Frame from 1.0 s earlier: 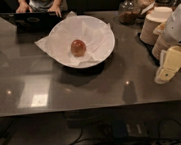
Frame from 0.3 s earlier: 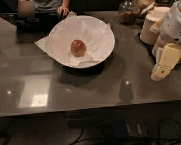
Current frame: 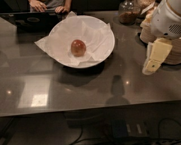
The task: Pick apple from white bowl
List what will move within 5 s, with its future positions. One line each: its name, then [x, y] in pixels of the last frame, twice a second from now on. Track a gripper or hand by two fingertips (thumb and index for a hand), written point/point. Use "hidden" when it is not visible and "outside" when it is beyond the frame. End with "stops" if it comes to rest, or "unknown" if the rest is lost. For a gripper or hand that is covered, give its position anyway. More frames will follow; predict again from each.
robot gripper: [145, 73]/[141, 25] [139, 71]/[135, 25] [122, 66]/[118, 23] [110, 61]/[106, 21] [99, 57]/[96, 18] [91, 53]/[89, 16] [85, 50]/[83, 19] [83, 53]/[82, 24] [82, 56]/[82, 27] [81, 57]/[81, 30] [78, 57]/[77, 34]
human hand on the right: [55, 11]/[57, 12] [50, 11]/[53, 12] [50, 11]/[53, 12] [59, 11]/[61, 14] [62, 11]/[64, 14] [62, 11]/[64, 14] [61, 11]/[64, 14] [61, 11]/[64, 15] [62, 11]/[64, 14] [61, 11]/[64, 14] outside

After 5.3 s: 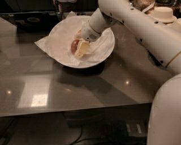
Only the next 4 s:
red apple: [78, 48] [78, 48] [78, 48] [78, 48] [79, 48] [82, 41] [85, 36] [88, 33] [90, 35]
robot gripper: [76, 57]/[75, 37] [76, 58]/[75, 39] [75, 57]/[74, 42] [75, 57]/[74, 42] [76, 57]/[75, 42] [79, 50]/[77, 35] [82, 45]/[79, 30] [86, 43]/[81, 28] [89, 46]/[83, 30]

